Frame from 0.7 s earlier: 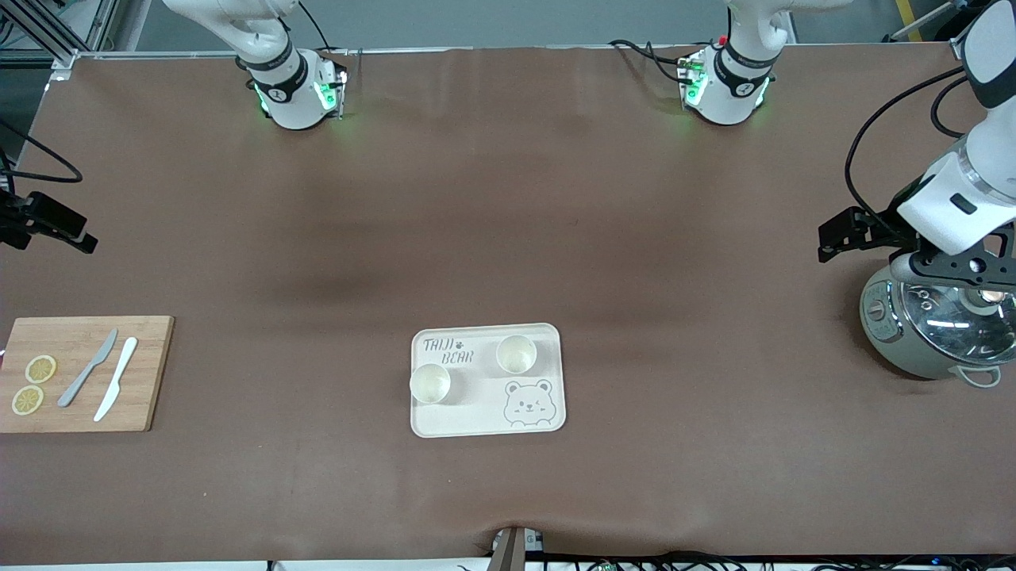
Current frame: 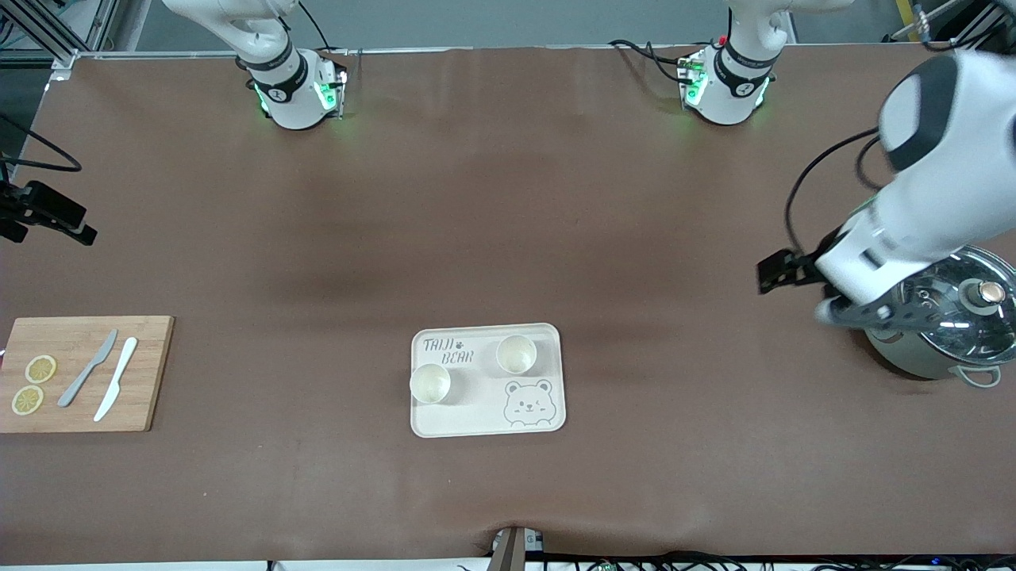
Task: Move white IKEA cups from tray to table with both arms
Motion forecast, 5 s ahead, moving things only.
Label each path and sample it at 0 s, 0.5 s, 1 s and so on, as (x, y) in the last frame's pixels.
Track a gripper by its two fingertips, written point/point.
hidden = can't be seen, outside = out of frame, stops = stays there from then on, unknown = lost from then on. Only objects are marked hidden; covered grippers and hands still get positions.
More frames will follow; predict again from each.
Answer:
white cup: (432, 384) (432, 384) (432, 384) (432, 384) (432, 384) (432, 384) (432, 384) (427, 387) (415, 395) (392, 408) (333, 417)
white cup: (516, 354) (516, 354) (516, 354) (516, 354) (516, 354) (516, 354) (520, 352) (567, 349) (627, 344) (689, 334) (694, 332)
robot's left gripper: (765, 288)/(825, 294) (623, 355)/(673, 357) (553, 366)/(600, 369) (517, 356)/(561, 360) (519, 355)/(562, 359) (517, 353)/(552, 355) (534, 356)/(537, 357) (557, 352)/(558, 352) (659, 345)/(660, 345) (717, 341)/(719, 341) (705, 335)/(706, 335)
robot's right gripper: (29, 238)/(92, 240) (40, 242)/(102, 244) (137, 281)/(191, 279) (214, 326)/(262, 328) (288, 356)/(330, 365) (348, 382)/(387, 396) (386, 381)/(425, 394) (397, 384)/(425, 391) (410, 390)/(411, 391) (390, 396)/(392, 397) (324, 418)/(326, 418)

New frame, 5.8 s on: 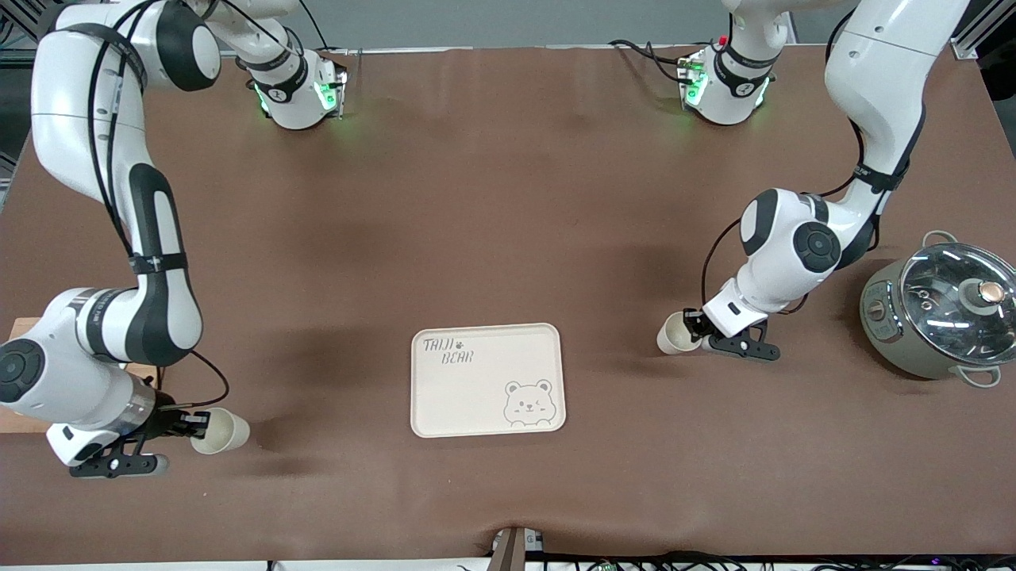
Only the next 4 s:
robot's left gripper: (693, 339)/(694, 339) (680, 338)/(695, 342) (689, 342)/(734, 351) (740, 352)/(791, 354) (779, 335)/(837, 338) (790, 305)/(856, 311) (789, 296)/(855, 303) (778, 292)/(844, 302) (778, 292)/(844, 301)
robot's right gripper: (199, 434)/(201, 434) (201, 427)/(202, 427) (188, 430)/(215, 428) (140, 432)/(191, 429) (89, 385)/(143, 390) (48, 330)/(107, 338) (15, 258)/(78, 267) (47, 224)/(108, 233) (49, 227)/(111, 235)

